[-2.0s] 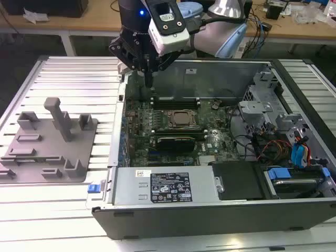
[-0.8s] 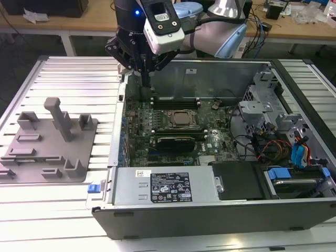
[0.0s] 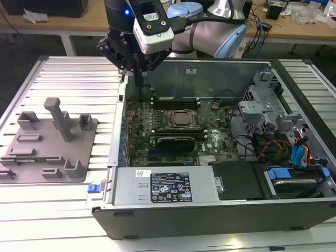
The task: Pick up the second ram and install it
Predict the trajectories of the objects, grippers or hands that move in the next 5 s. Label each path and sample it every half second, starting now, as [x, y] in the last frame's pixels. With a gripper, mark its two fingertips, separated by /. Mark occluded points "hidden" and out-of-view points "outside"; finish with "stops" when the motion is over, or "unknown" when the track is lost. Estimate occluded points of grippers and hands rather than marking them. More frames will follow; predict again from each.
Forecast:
gripper: [136, 94]/[136, 94] [132, 94]/[132, 94] [129, 94]/[129, 94] [125, 94]/[125, 94] [121, 94]/[121, 94] [113, 94]/[113, 94] [105, 94]/[105, 94] [99, 95]/[99, 95] [90, 95]/[90, 95] [85, 95]/[85, 95] [76, 95]/[76, 95]

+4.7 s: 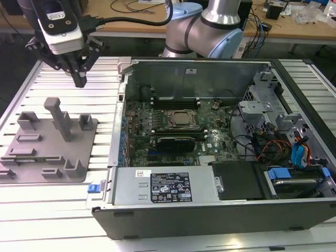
gripper: [82, 95]/[82, 95] [74, 95]/[74, 95] [64, 95]/[64, 95] [56, 96]/[56, 96] [50, 97]/[50, 97] [46, 98]/[46, 98] [42, 101]/[42, 101] [40, 103]/[40, 103] [37, 106]/[37, 106] [34, 108]/[34, 108] [31, 113]/[31, 113]

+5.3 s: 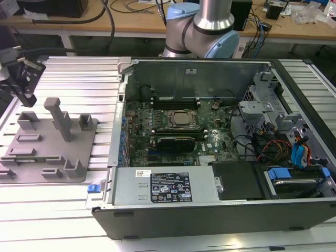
gripper: [29, 114]/[29, 114] [25, 118]/[25, 118] [23, 121]/[23, 121] [20, 123]/[20, 123] [18, 126]/[18, 126] [15, 129]/[15, 129] [13, 131]/[13, 131] [11, 133]/[11, 133] stops

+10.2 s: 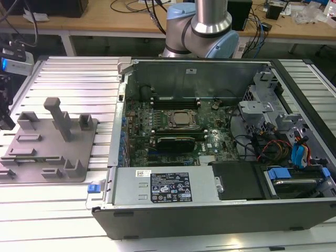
gripper: [7, 138]/[7, 138] [7, 139]/[7, 139] [8, 140]/[8, 140] [8, 141]/[8, 141] [10, 142]/[10, 142] [12, 145]/[12, 145] [13, 148]/[13, 148] [14, 150]/[14, 150] [15, 151]/[15, 151] stops

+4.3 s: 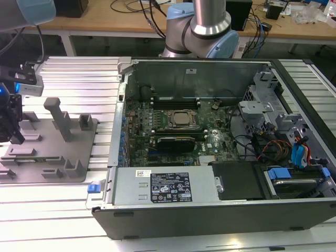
gripper: [16, 152]/[16, 152] [17, 153]/[17, 153] [18, 155]/[18, 155] [18, 158]/[18, 158] [19, 163]/[19, 163] [21, 165]/[21, 165] [23, 162]/[20, 169] [24, 163]/[21, 170] stops

